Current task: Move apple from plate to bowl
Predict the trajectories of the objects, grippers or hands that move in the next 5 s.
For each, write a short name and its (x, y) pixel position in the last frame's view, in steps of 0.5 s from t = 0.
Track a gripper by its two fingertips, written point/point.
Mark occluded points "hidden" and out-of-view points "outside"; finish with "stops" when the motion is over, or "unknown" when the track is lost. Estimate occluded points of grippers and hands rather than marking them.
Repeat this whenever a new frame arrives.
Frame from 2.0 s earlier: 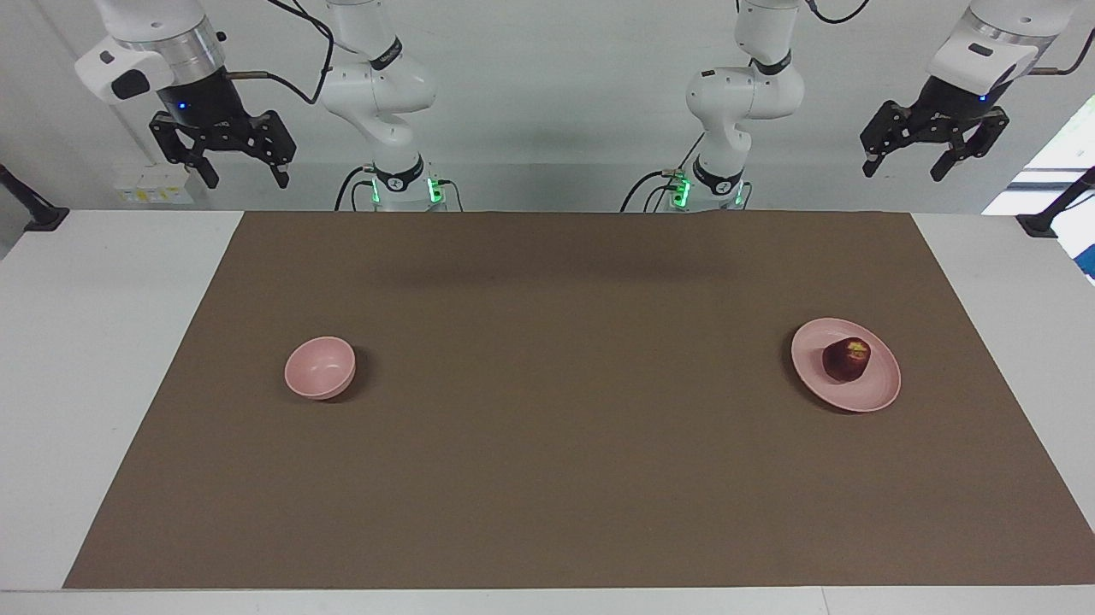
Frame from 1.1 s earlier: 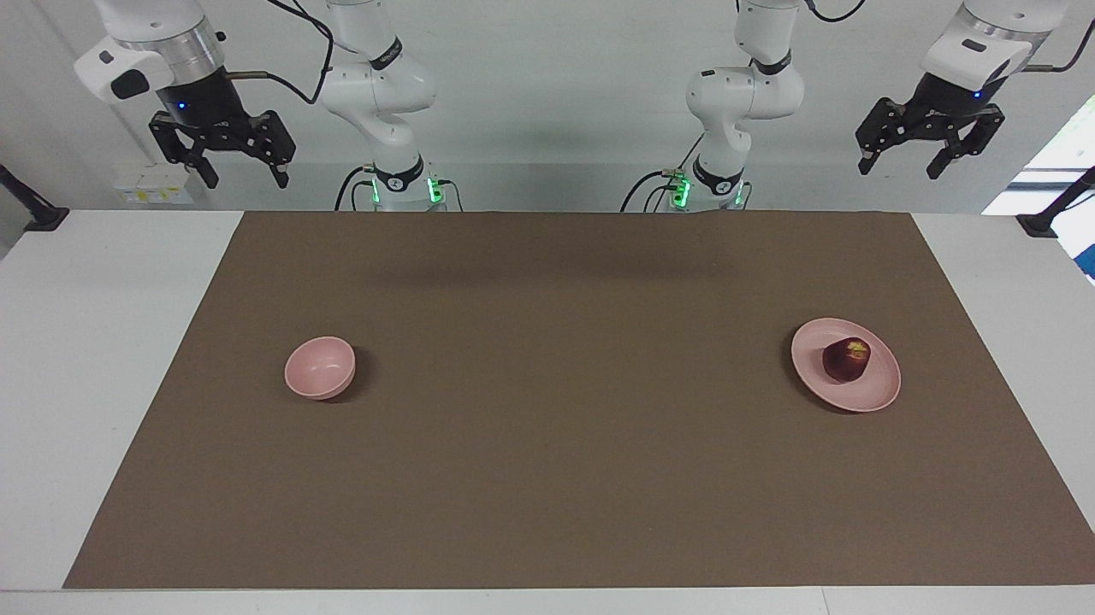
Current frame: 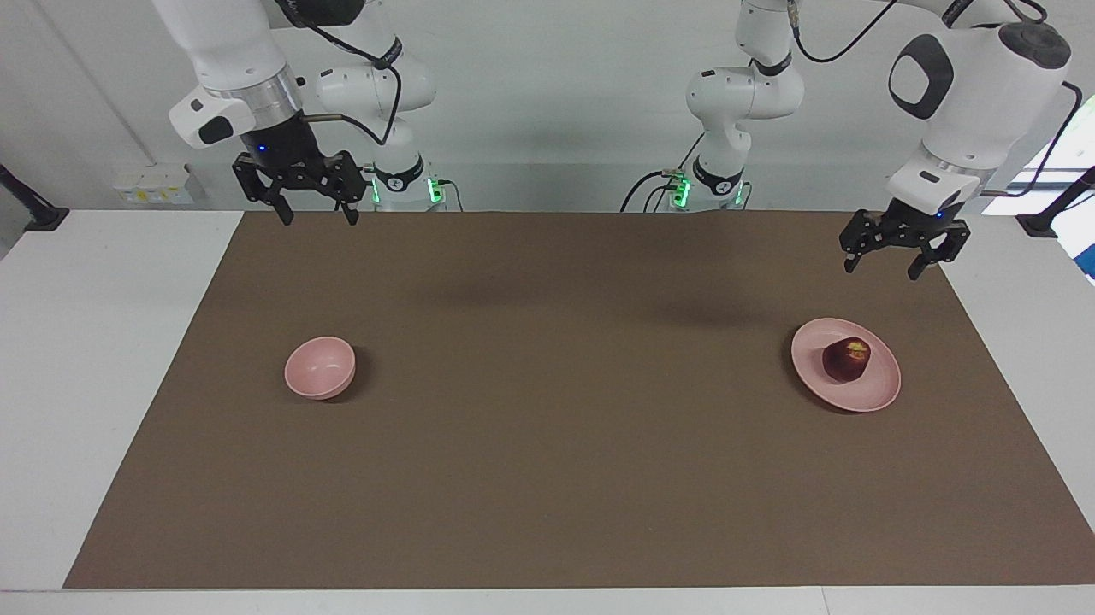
dark red apple: (845, 359) (845, 359) (845, 359) (845, 359) (843, 359) (834, 354) (779, 327) (680, 306) (642, 293) (625, 276) (616, 257)
robot's left gripper: (852, 270)/(911, 276) (859, 316)/(914, 323) (835, 346)/(886, 353) (827, 355)/(877, 361) (833, 361)/(867, 366) (808, 344)/(842, 351) (735, 310)/(763, 318) (675, 303)/(700, 312) (643, 286)/(668, 296) (616, 268)/(642, 280) (605, 252)/(631, 265)
robot's right gripper: (292, 221)/(353, 221) (353, 247)/(408, 249) (426, 261)/(478, 264) (479, 280)/(528, 285) (545, 284)/(585, 293) (579, 275)/(611, 290) (613, 250)/(629, 279) stops

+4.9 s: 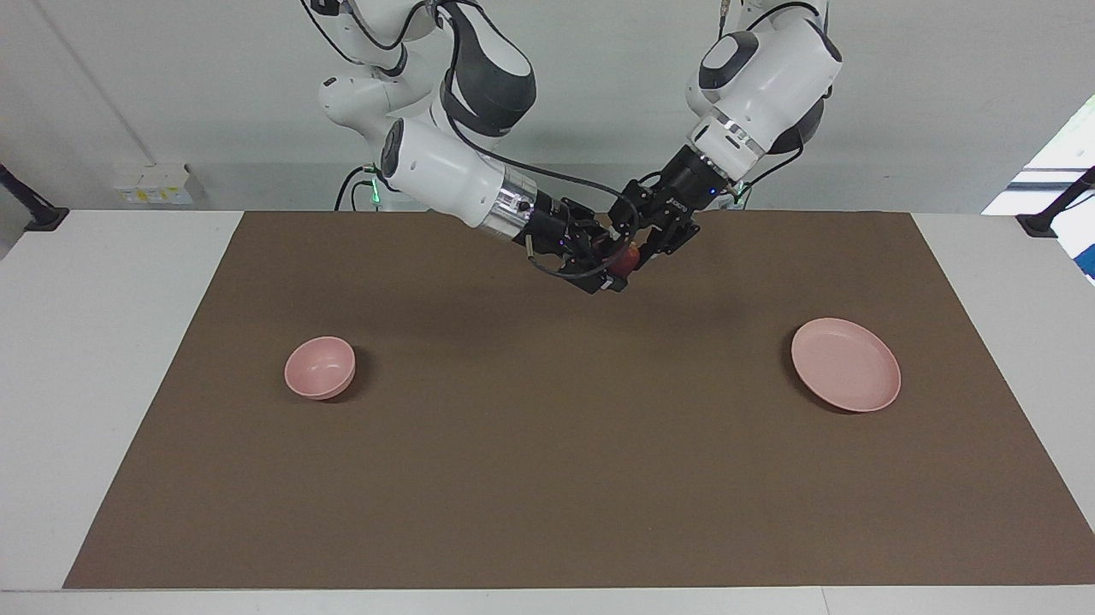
dark red apple: (616, 258) (618, 256) (618, 256) (619, 255) (618, 256) (594, 252) (539, 247) (433, 256) (330, 288) (284, 335) (301, 362)
robot's left gripper: (604, 253)/(630, 266) (608, 250)/(633, 263) (608, 249)/(634, 262) (612, 239)/(649, 259) (658, 260)/(700, 270) (718, 275)/(765, 279) (785, 272)/(841, 277) (819, 251)/(880, 255) (858, 221)/(921, 227) (854, 216)/(917, 221) (843, 204)/(905, 211)
robot's right gripper: (615, 244)/(624, 284) (618, 248)/(626, 282) (619, 247)/(627, 281) (619, 249)/(627, 282) (619, 250)/(628, 283) (610, 248)/(623, 278) (531, 244)/(555, 266) (429, 252)/(461, 267) (315, 283)/(355, 289) (267, 339)/(313, 341) (281, 366)/(326, 366)

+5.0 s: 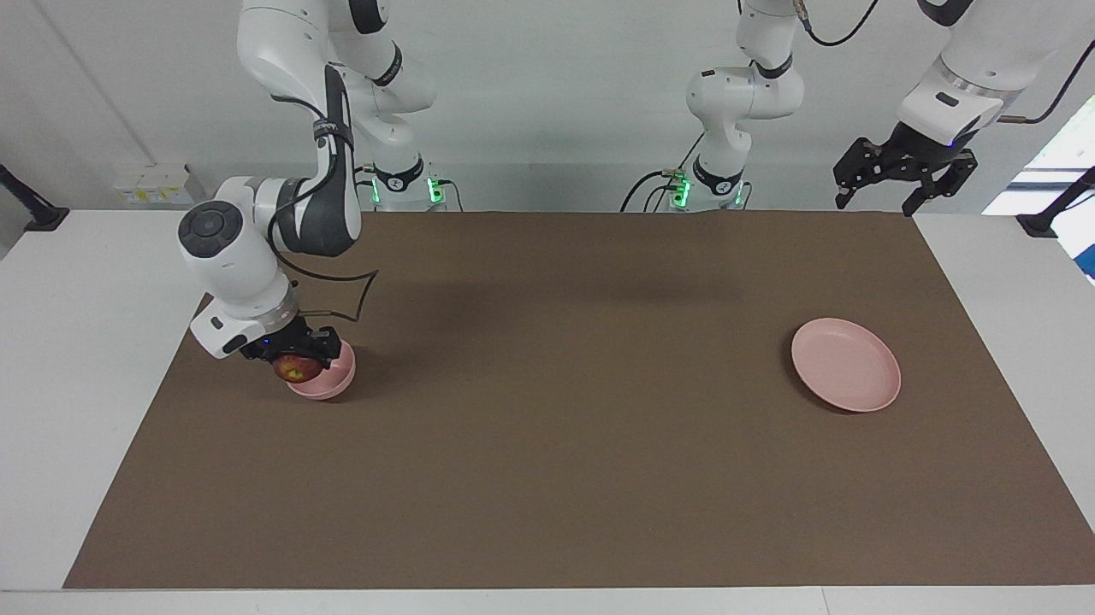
dark red apple: (301, 362) (310, 364) (312, 365) (314, 367) stops
robot's right gripper: (281, 366)/(326, 366) (292, 368)/(335, 367) (295, 369)/(338, 366) (298, 371)/(340, 369) (300, 373)/(342, 370) (300, 373)/(342, 370) (296, 372)/(345, 369) (285, 370)/(338, 367) (260, 319)/(317, 323) (235, 226)/(296, 229) (228, 198)/(291, 200)

